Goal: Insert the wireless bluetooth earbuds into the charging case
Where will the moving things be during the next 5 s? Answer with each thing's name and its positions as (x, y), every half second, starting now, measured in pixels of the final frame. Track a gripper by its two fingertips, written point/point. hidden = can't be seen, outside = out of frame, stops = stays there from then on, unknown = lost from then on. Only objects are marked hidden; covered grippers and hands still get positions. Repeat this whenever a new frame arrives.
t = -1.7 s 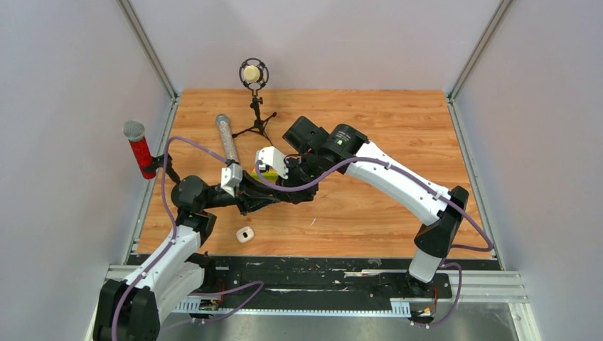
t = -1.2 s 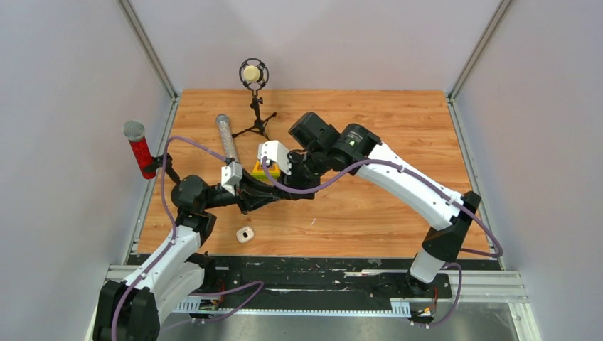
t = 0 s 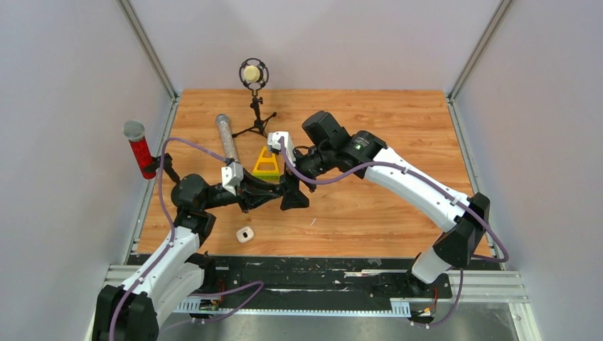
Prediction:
black oval case: (280, 189) (282, 188) (282, 187) (282, 187) (348, 140) (390, 157) (396, 166) (402, 169) stops
robot's left gripper: (279, 188)/(279, 193) (278, 185)/(279, 190) (278, 186)/(279, 190) (278, 183)/(280, 191) (270, 166)/(281, 187) (269, 166)/(280, 188) (269, 166)/(280, 189) (269, 166)/(280, 188) (258, 175)/(267, 199) (251, 224)/(232, 245) (254, 225)/(236, 241)
robot's right gripper: (282, 208)/(284, 184) (287, 201)/(292, 174) (287, 200)/(294, 176) (288, 195)/(289, 188) (344, 148)/(348, 149) (386, 159)/(388, 164) (389, 160)/(393, 174) (398, 156)/(407, 177) (390, 145)/(417, 156) (379, 132)/(408, 130) (370, 139)/(396, 134)

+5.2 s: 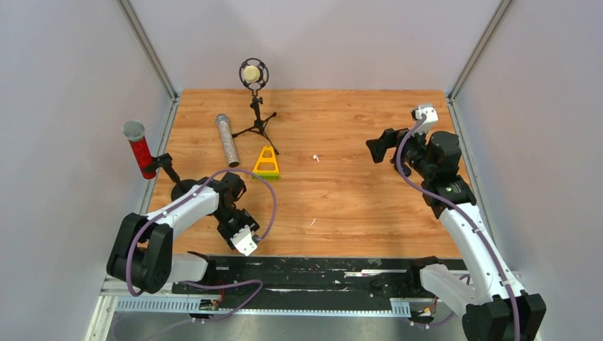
robot's left gripper: (249, 230)/(237, 240) (253, 229)/(241, 240) (265, 191)/(254, 202) (266, 179)/(256, 190) (267, 172)/(257, 184) (265, 172)/(254, 184) (271, 161)/(261, 188) (280, 150)/(286, 175) (292, 161)/(294, 168) (295, 164)/(295, 165) (296, 162)/(297, 164)
robot's right gripper: (367, 141)/(393, 136) (355, 149)/(379, 144) (299, 184)/(315, 175) (266, 181)/(277, 178) (260, 184)/(265, 183) (259, 183)/(262, 182) (273, 177)/(275, 174) (286, 175)/(288, 168) (287, 173)/(289, 166) (291, 177)/(291, 169) (292, 178)/(293, 170)

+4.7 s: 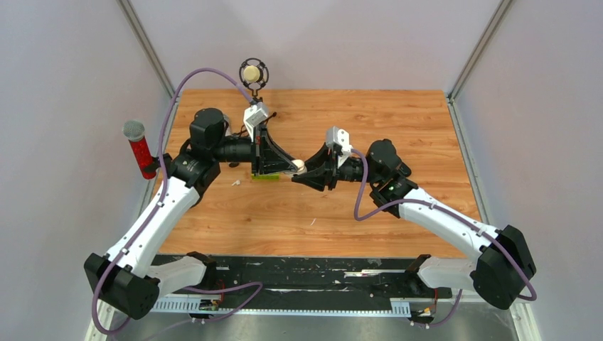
white charging case: (298, 166) (299, 166) (299, 167) (298, 171) (297, 172) (297, 169) (298, 166) (297, 171) (295, 181) (295, 176) (294, 174)
robot's left gripper: (296, 163)/(296, 164) (296, 162)/(297, 164) (291, 150)/(294, 155) (278, 135)/(285, 145) (288, 155)/(291, 185) (288, 149)/(295, 175) (286, 146)/(296, 169) (286, 143)/(295, 165) (279, 123)/(292, 145) (290, 150)/(294, 181) (287, 146)/(294, 176)
robot's right gripper: (291, 178)/(292, 170) (292, 179)/(293, 171) (295, 182)/(295, 174) (297, 188)/(298, 180) (294, 181)/(295, 174) (292, 182)/(293, 174) (294, 177)/(295, 170) (294, 176)/(296, 169) (293, 190)/(293, 183) (293, 182)/(294, 175) (292, 184)/(293, 177)

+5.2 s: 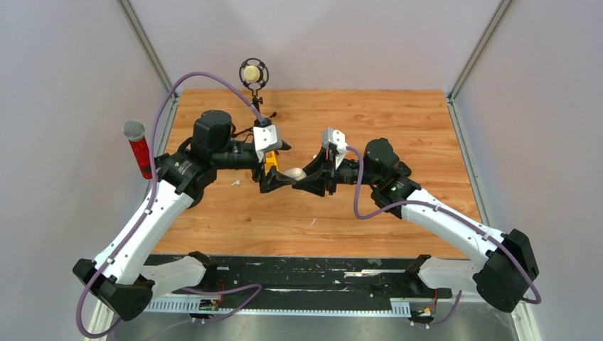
white charging case: (294, 174) (296, 172) (298, 172) (299, 172) (300, 171) (301, 171) (301, 171) (303, 178) (305, 181) (311, 166) (317, 150)
robot's left gripper: (291, 149)/(296, 180) (289, 146)/(297, 176) (290, 145)/(298, 175) (290, 144)/(298, 174) (291, 143)/(299, 173) (291, 142)/(299, 172) (291, 141)/(298, 171) (282, 119)/(295, 149) (282, 123)/(293, 152) (279, 155)/(286, 178) (297, 151)/(299, 173)
robot's right gripper: (292, 184)/(292, 177) (293, 183)/(294, 175) (295, 183)/(296, 175) (296, 182)/(297, 175) (297, 182)/(298, 175) (297, 182)/(298, 174) (297, 182)/(299, 175) (301, 196)/(302, 188) (304, 194)/(304, 187) (308, 178)/(310, 171) (310, 162)/(312, 154)

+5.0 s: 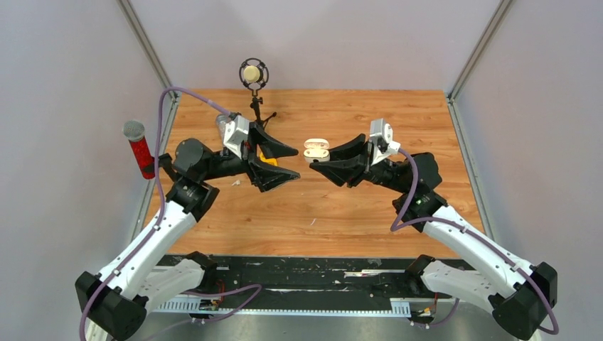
white charging case: (317, 150) (313, 149) (310, 149) (309, 149) (308, 149) (307, 148) (306, 146) (303, 145) (302, 146) (300, 148) (300, 153)
robot's left gripper: (297, 151)/(299, 173) (300, 146)/(302, 168) (304, 149)/(305, 166) (304, 150)/(305, 163) (304, 151)/(304, 162) (303, 156)/(303, 156) (302, 151)/(302, 155) stops
robot's right gripper: (310, 162)/(312, 154) (306, 162)/(308, 153) (305, 162)/(306, 153) (304, 162)/(304, 153) (302, 162)/(303, 153) (302, 162)/(303, 154) (300, 160)/(301, 151) (297, 159)/(298, 151) (297, 158)/(297, 150) (294, 163)/(294, 155) (295, 167)/(295, 159)

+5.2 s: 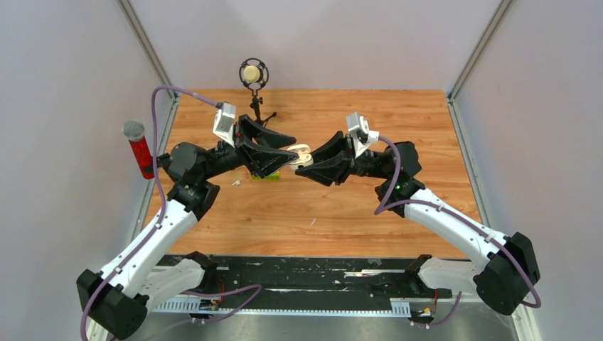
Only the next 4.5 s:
white charging case: (300, 155) (300, 158) (298, 161) (290, 164) (276, 168) (267, 174) stops
robot's left gripper: (295, 138)/(297, 152) (298, 145)/(298, 147) (298, 149)/(298, 149) (292, 154)/(292, 154) (275, 166)/(275, 166) (265, 171)/(265, 171) (260, 170)/(260, 170) stops
robot's right gripper: (295, 169)/(295, 161) (295, 171)/(295, 163) (293, 174)/(293, 163) (290, 183)/(292, 162) (298, 164)/(315, 142) (304, 152)/(319, 149) (310, 153)/(323, 152) (313, 157)/(322, 155) (308, 158)/(322, 154) (312, 162)/(320, 155)

